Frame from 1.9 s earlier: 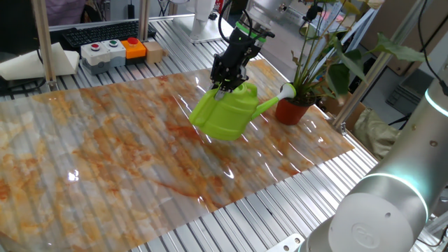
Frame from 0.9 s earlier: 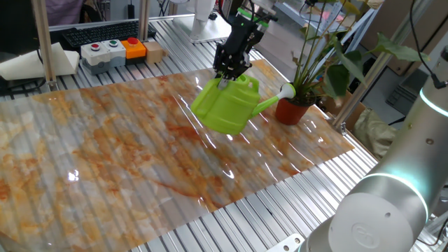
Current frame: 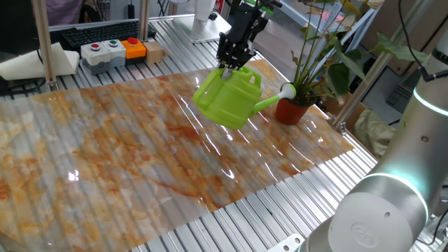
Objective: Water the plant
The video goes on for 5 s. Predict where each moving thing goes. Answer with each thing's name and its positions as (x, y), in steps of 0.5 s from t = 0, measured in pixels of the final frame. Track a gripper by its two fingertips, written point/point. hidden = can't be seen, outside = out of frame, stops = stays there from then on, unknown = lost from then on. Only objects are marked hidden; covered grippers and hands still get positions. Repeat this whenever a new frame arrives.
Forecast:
green watering can: (233, 98) (233, 96) (234, 93) (235, 91) (236, 89) stops
gripper: (218, 76)/(222, 79) (219, 73)/(223, 76) (221, 69)/(225, 72) (222, 67)/(227, 70) (224, 64)/(228, 66) stops

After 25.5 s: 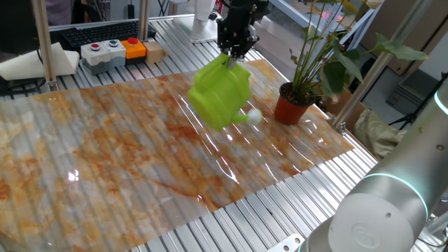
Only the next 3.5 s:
green watering can: (221, 94) (214, 111) (205, 131) stops
gripper: (223, 65)/(228, 68) (222, 67)/(227, 70) (214, 68)/(229, 74) (206, 67)/(231, 77) stops

